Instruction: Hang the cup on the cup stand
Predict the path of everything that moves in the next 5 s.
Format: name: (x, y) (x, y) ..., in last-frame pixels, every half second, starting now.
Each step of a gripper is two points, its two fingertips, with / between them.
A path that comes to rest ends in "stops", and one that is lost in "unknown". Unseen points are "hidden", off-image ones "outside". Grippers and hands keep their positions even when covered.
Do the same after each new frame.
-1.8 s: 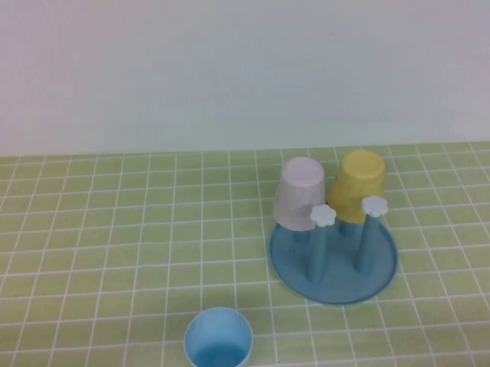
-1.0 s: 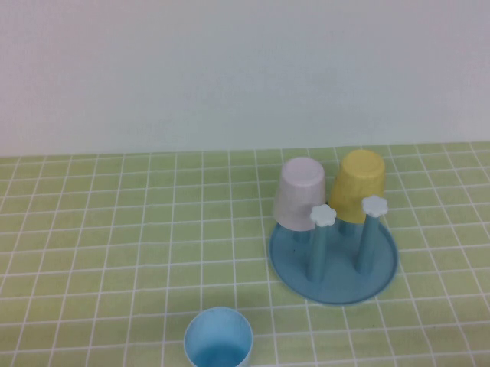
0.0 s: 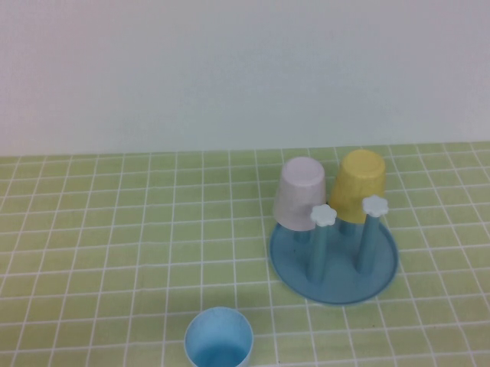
robot's left gripper: outside outside outside (44, 312)/(44, 312) (92, 291)/(92, 291) (108, 326)/(108, 326) (115, 291)/(115, 291) (167, 290)/(168, 290) (177, 281)/(200, 296) (186, 301)/(206, 317) (207, 314)/(213, 319)
robot's right gripper: outside outside outside outside outside (434, 314)/(434, 314) (414, 310)/(414, 310) (418, 321)/(418, 321) (419, 324)/(419, 324) (423, 334)/(423, 334) (424, 335)/(424, 335)

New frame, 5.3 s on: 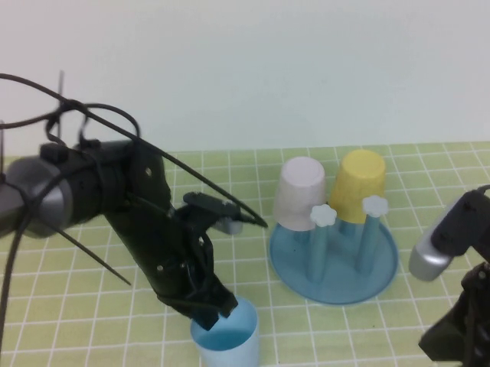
light blue cup: (226, 336) (269, 281) (273, 253) (281, 249) (289, 244) (298, 235) (300, 230) (297, 225) (296, 226) (296, 233) (284, 229)
robot's left gripper: (207, 316)/(208, 316) (238, 266)/(239, 266) (237, 244)/(238, 244) (248, 234)/(248, 234) (255, 232)/(256, 232) (270, 219)/(271, 219) (266, 224)/(268, 224) (217, 178)/(233, 187) (231, 206)/(243, 240) (277, 240)/(285, 271) (281, 256)/(282, 260)
robot's right gripper: (430, 349)/(430, 349) (420, 347)/(420, 347) (368, 297)/(369, 291) (338, 300)/(351, 239) (327, 292)/(339, 226) (325, 284)/(338, 220) (319, 280)/(330, 229) (319, 282)/(329, 232) (306, 273)/(319, 227) (303, 298)/(312, 249) (303, 296)/(316, 246)

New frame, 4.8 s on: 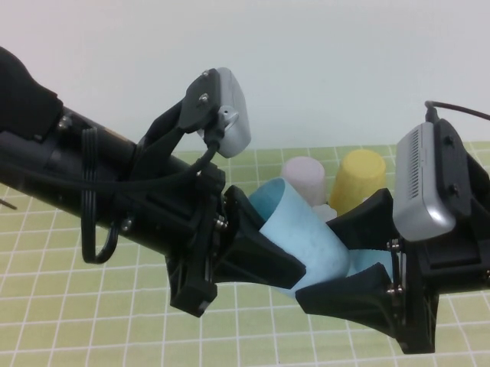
light blue cup: (296, 238) (263, 215) (222, 185) (205, 134) (300, 170) (323, 162) (334, 164) (362, 148) (420, 121) (404, 136) (387, 153)
robot's left gripper: (283, 258)/(284, 262) (255, 226)/(255, 228) (223, 212)/(224, 213) (246, 164)/(247, 166) (335, 204)/(337, 205) (357, 194)/(358, 196) (361, 189)/(363, 192) (300, 147)/(332, 178) (258, 265)/(263, 271) (266, 276)/(266, 276) (175, 247)/(175, 247)
robot's right gripper: (304, 296)/(313, 248) (300, 298)/(317, 244) (317, 102)/(336, 147) (344, 117)/(342, 192) (346, 117)/(341, 194) (342, 119)/(337, 198) (339, 129)/(336, 192) (379, 98)/(381, 154) (407, 103)/(452, 94) (383, 130)/(428, 106) (359, 154)/(399, 123)

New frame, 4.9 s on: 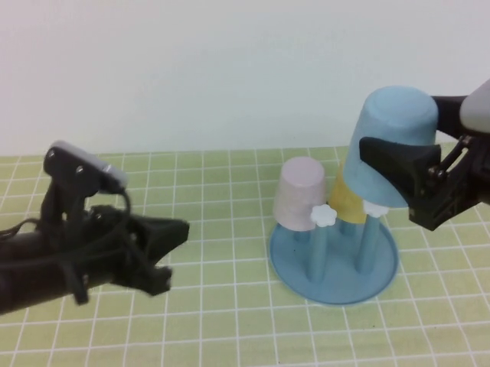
light blue cup: (391, 148) (368, 173) (344, 198) (324, 220) (320, 227) (315, 234) stops
robot's left gripper: (186, 228)/(186, 228) (131, 237)/(131, 237) (102, 283)/(102, 283) (106, 297)/(106, 297) (106, 305)/(106, 305) (104, 310)/(104, 310) (120, 298)/(120, 298) (90, 272)/(90, 272) outside outside outside
robot's right gripper: (365, 147)/(406, 115) (321, 211)/(353, 182) (307, 188)/(338, 158) (302, 224)/(333, 196) (317, 180)/(345, 159) (466, 238)/(466, 238) outside stops

